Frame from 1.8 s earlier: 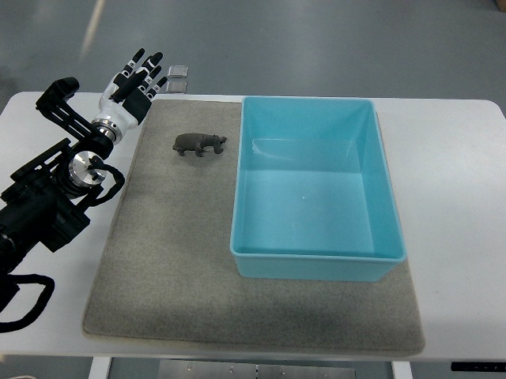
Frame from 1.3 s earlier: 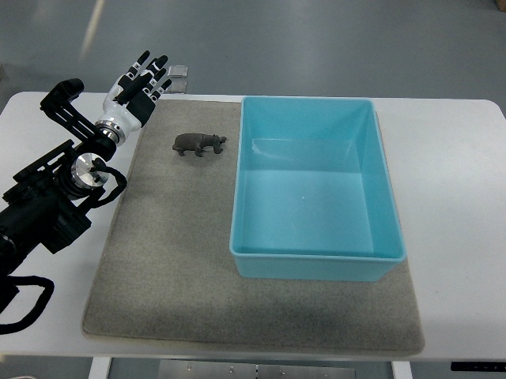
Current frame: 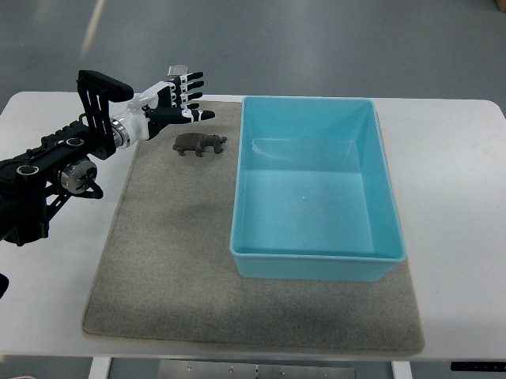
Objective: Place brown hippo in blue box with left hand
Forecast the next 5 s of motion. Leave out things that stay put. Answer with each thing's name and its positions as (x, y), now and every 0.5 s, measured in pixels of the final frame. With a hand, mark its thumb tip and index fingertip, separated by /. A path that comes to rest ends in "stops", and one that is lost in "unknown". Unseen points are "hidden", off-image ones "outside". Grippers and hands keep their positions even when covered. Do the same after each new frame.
brown toy hippo: (199, 144) (199, 144) (199, 144) (199, 144) (199, 144) (199, 144) (202, 141) (205, 132) (211, 119) (226, 90) (244, 75)
black and white robot hand: (213, 114)/(202, 74) (207, 135)/(208, 89) (201, 152)/(213, 101) (199, 157)/(218, 106) (197, 162)/(223, 111) (195, 159)/(222, 112) (197, 153)/(217, 126) (201, 142)/(217, 122) (207, 127)/(221, 109) (225, 99)/(239, 80) (243, 84)/(259, 64)

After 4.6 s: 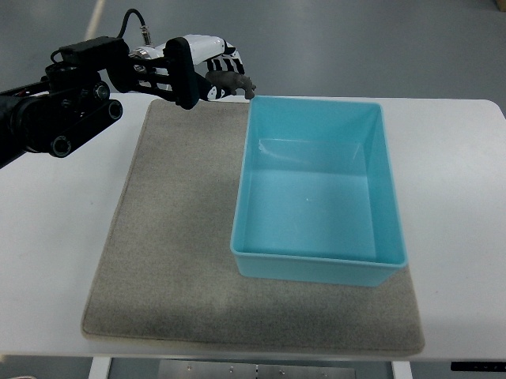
brown toy hippo: (230, 83) (247, 71) (280, 96) (312, 138) (313, 186) (311, 160) stops
black and white robot hand: (229, 92)/(244, 73) (245, 81)/(262, 61) (276, 106)/(297, 86) (308, 141)/(332, 118) (312, 165)/(345, 128) (298, 159)/(335, 112) (249, 121)/(273, 68) (212, 104)/(226, 39) (193, 81)/(187, 29) (175, 55)/(149, 21) (168, 43)/(141, 19)

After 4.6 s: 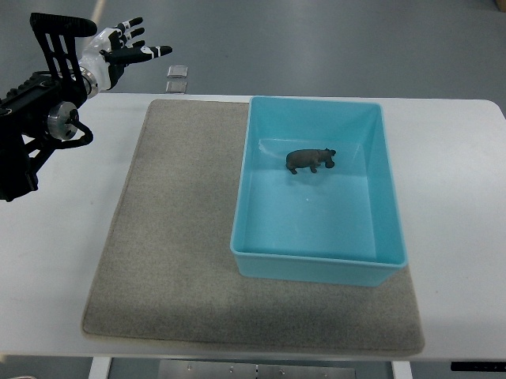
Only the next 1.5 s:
black and white robot hand: (172, 50)/(142, 20) (167, 42)/(141, 19) (162, 34)/(141, 18) (160, 29)/(141, 17)

